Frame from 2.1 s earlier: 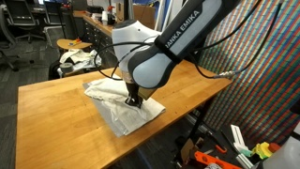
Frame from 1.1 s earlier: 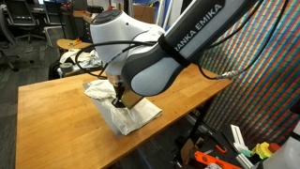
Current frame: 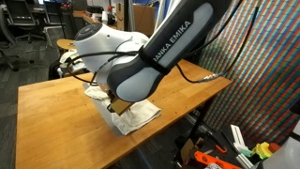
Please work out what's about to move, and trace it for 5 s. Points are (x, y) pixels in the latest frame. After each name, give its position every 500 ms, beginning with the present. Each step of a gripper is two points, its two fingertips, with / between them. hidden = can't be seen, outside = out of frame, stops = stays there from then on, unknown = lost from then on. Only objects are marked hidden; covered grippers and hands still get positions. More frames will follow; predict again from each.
gripper: (128, 110)/(127, 110) (126, 112)/(126, 112) (127, 107)/(123, 111) (134, 100)/(123, 113) (145, 93)/(137, 108) (146, 100)/(139, 114) (147, 111)/(144, 117) (148, 113)/(148, 114) (150, 115)/(149, 116) (151, 112)/(151, 114) (152, 112)/(151, 113)

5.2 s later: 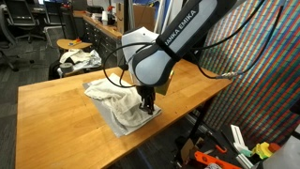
gripper: (152, 110)/(150, 114) (142, 95)/(137, 107) (111, 81)/(100, 100) (80, 80)/(62, 99) (85, 81)/(68, 95) (93, 80)/(76, 90) (98, 83)/(82, 93) (99, 86)/(84, 94) (97, 91)/(91, 95) (99, 89)/(97, 90) (103, 83)/(101, 83)

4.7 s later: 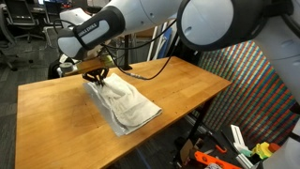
gripper: (102, 85)/(101, 85) (100, 83)/(99, 84) (94, 83)/(89, 83) (99, 74)/(84, 76) (107, 71)/(90, 76) (110, 73)/(93, 78) (114, 74)/(98, 77) (115, 78)/(103, 77) (113, 80)/(102, 77) (116, 81)/(106, 77) (120, 81)/(111, 78)

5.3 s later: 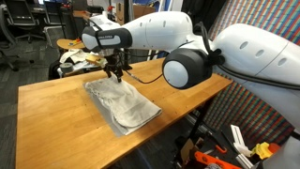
gripper: (120, 81)/(111, 78) (123, 81)/(114, 77) (125, 80)/(117, 77) (128, 81)/(119, 78) (128, 80)/(120, 77) (128, 79)/(120, 76) (129, 78)/(122, 75) (129, 77)/(122, 74) (126, 75)/(119, 71) (123, 70)/(114, 65) (120, 73)/(107, 72)

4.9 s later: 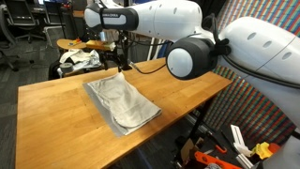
gripper: (120, 72)/(108, 70) (116, 80)/(101, 82) (109, 80)/(93, 82) (106, 84)/(94, 85) (101, 84)/(98, 85) (100, 82)/(97, 81) (97, 80)/(95, 80) (93, 81)/(90, 80) (97, 80)/(86, 79) (112, 73)/(96, 75) (129, 69)/(115, 75)

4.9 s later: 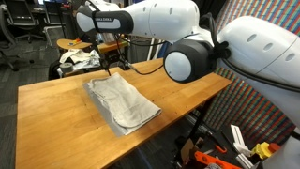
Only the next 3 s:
gripper: (126, 70)/(112, 75) (134, 66)/(123, 72) (138, 64)/(127, 67) (136, 60)/(125, 63) (129, 60)/(118, 63) (124, 64)/(112, 68) (116, 74)/(105, 79)

